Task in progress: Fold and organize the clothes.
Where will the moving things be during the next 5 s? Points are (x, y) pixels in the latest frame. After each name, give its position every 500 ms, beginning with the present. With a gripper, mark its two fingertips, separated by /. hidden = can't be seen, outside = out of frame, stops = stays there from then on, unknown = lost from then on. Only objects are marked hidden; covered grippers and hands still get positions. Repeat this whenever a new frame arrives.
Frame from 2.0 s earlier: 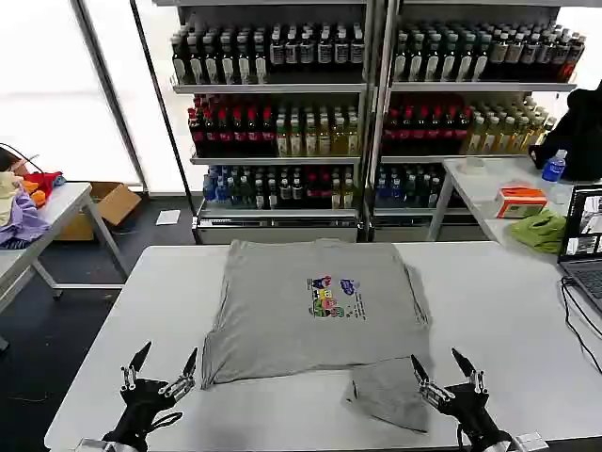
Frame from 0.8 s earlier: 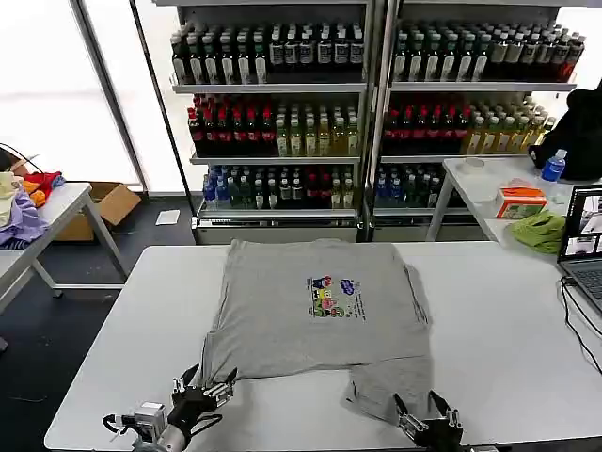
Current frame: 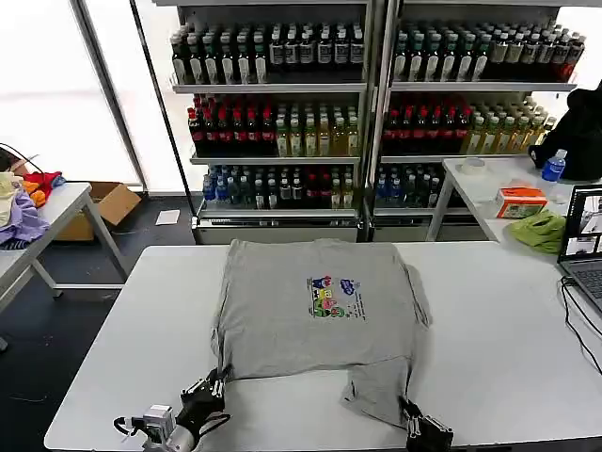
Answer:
grey printed polo shirt: (321, 315) (320, 317) (319, 319) (318, 321) (316, 307) (314, 296) (314, 296) (313, 297) (313, 297) (314, 297) (316, 305)
robot's left gripper: (229, 366)/(229, 366) (220, 366)/(220, 366) (212, 379)/(212, 379) (211, 346)/(211, 346) (206, 306)/(216, 306) (203, 296)/(232, 294) (189, 299)/(219, 296) (199, 328)/(229, 328) (214, 331)/(216, 331) (216, 332)/(216, 332) (213, 345)/(213, 345)
robot's right gripper: (396, 391)/(396, 391) (391, 400)/(391, 400) (399, 390)/(399, 390) (409, 337)/(409, 337) (390, 294)/(390, 294) (358, 277)/(387, 273) (376, 284)/(407, 279) (392, 324)/(424, 320) (406, 333)/(406, 333) (409, 337)/(409, 337) (413, 346)/(413, 346)

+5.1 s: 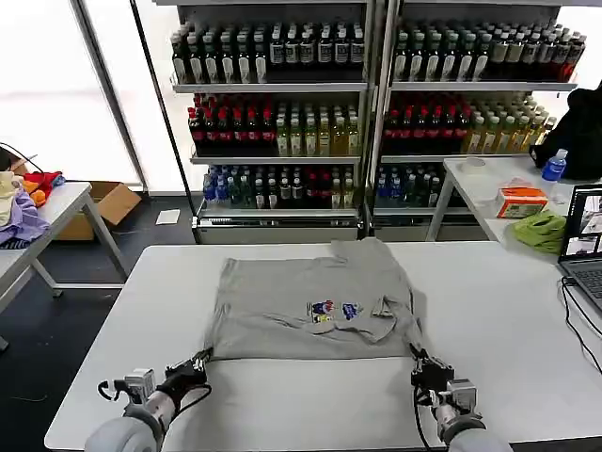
grey printed polo shirt: (316, 307) (317, 331) (316, 340) (314, 348) (313, 353) (313, 353) (313, 353) (313, 353) (313, 353) (311, 350) (308, 347)
robot's left gripper: (213, 350)/(214, 350) (206, 386)/(207, 386) (171, 407)/(206, 408) (149, 378)/(185, 380) (177, 332)/(207, 338) (198, 307)/(223, 313) (207, 294)/(231, 300) (223, 303)/(224, 303) (224, 302)/(224, 302) (217, 288)/(218, 288) (208, 278)/(208, 278)
robot's right gripper: (415, 350)/(415, 350) (419, 380)/(419, 380) (401, 399)/(436, 390) (414, 346)/(448, 337) (379, 289)/(405, 279) (367, 268)/(390, 259) (360, 273)/(382, 265) (365, 274)/(365, 274) (361, 273)/(361, 273) (363, 261)/(363, 261) (378, 260)/(378, 260)

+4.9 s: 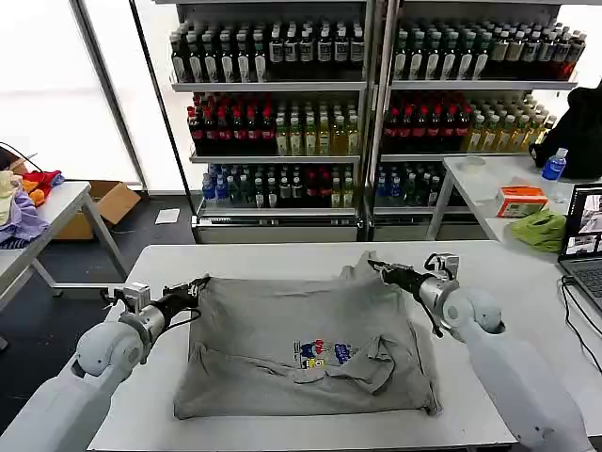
grey printed polo shirt: (309, 346) (307, 351) (307, 372) (311, 374) (312, 374) (312, 374) (313, 374) (304, 373) (248, 369) (202, 362) (213, 363)
robot's left gripper: (210, 277)/(210, 277) (205, 292)/(205, 292) (194, 320)/(216, 327) (187, 353)/(219, 364) (171, 360)/(207, 367) (178, 362)/(214, 364) (206, 370)/(206, 370) (217, 369)/(217, 369) (162, 348)/(162, 348) (74, 315)/(74, 316) (181, 317)/(181, 318)
robot's right gripper: (373, 259)/(373, 259) (393, 282)/(393, 282) (387, 341)/(396, 340) (399, 343)/(428, 337) (430, 321)/(463, 313) (440, 328)/(475, 320) (447, 326)/(483, 318) (450, 321)/(487, 313) (451, 317)/(488, 309) (451, 317)/(487, 310) (450, 325)/(487, 317)

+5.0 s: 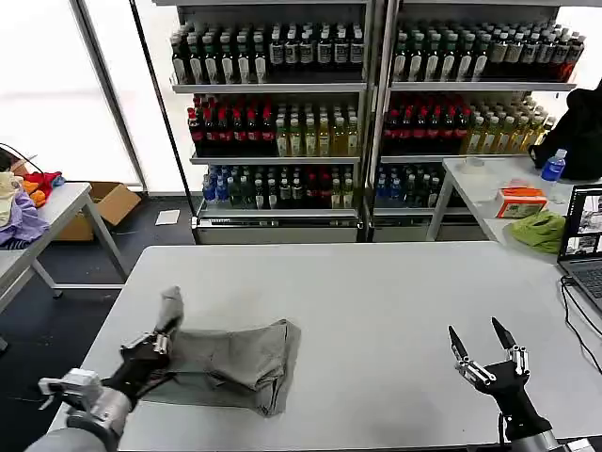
grey printed polo shirt: (213, 363) (227, 365) (230, 366) (232, 365) (232, 365) (233, 365) (234, 365) (193, 360) (100, 334) (144, 335) (240, 338)
robot's left gripper: (181, 317)/(181, 318) (250, 339)/(253, 339) (250, 336)/(280, 337) (204, 323)/(237, 322) (160, 341)/(193, 340) (181, 349)/(199, 348) (200, 353)/(201, 353) (158, 340)/(159, 340) (57, 300)/(58, 299) (164, 310)/(165, 310) (303, 334)/(333, 334)
robot's right gripper: (450, 325)/(487, 317) (444, 333)/(480, 326) (441, 334)/(476, 326) (438, 333)/(473, 325) (437, 334)/(473, 325) (438, 334)/(474, 325) (437, 334)/(473, 325) (436, 327)/(471, 318) (435, 319)/(471, 312) (436, 321)/(471, 314) (421, 331)/(455, 324)

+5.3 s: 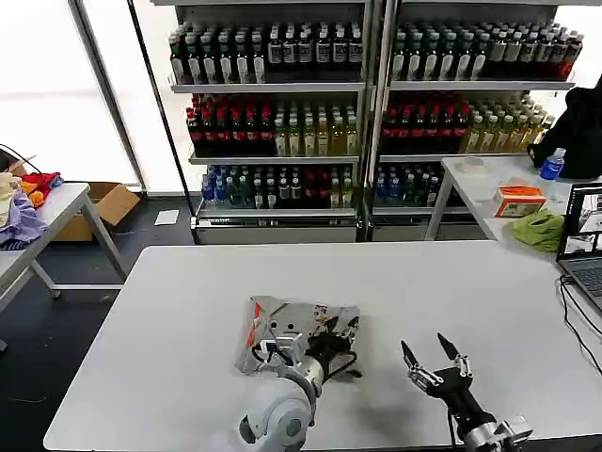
grey printed polo shirt: (300, 338) (300, 338) (300, 338) (316, 337) (336, 336) (341, 336) stops
robot's left gripper: (336, 318)/(367, 318) (273, 277)/(304, 276) (190, 268)/(224, 268) (164, 274)/(200, 273) (166, 277)/(201, 275) (163, 280)/(199, 277) (169, 284)/(203, 280) (173, 284)/(207, 281) stops
robot's right gripper: (397, 338)/(428, 332) (355, 336)/(384, 335) (341, 338)/(341, 338) (348, 337)/(348, 337) (368, 331)/(397, 327) (375, 309)/(406, 303) (363, 311)/(393, 306) (361, 322)/(392, 318) (363, 329)/(393, 324) (344, 304)/(376, 298) (327, 316)/(357, 309)

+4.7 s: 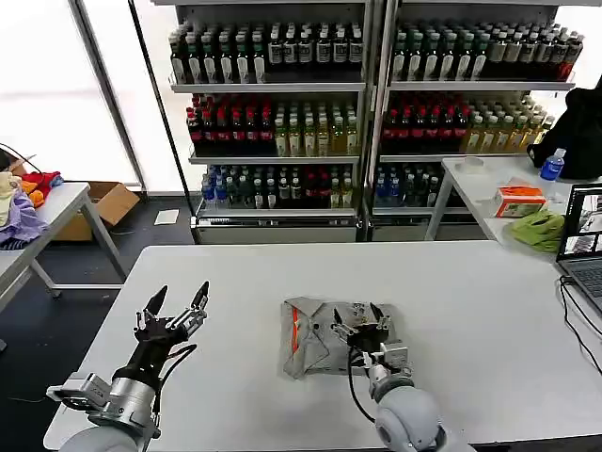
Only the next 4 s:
robot's left gripper: (172, 286)/(206, 282) (173, 287)/(208, 283) (173, 288)/(208, 284) (175, 291)/(209, 287) (175, 292)/(209, 288) (169, 294)/(205, 291) (160, 307)/(197, 305) (162, 314)/(200, 313) (164, 316)/(201, 315)
robot's right gripper: (334, 307)/(365, 301) (328, 320)/(358, 313) (334, 309)/(366, 303) (355, 325)/(387, 324) (371, 329)/(403, 333) (400, 311)/(434, 311) (440, 320)/(477, 319) (456, 318)/(493, 318) (458, 318)/(495, 319)

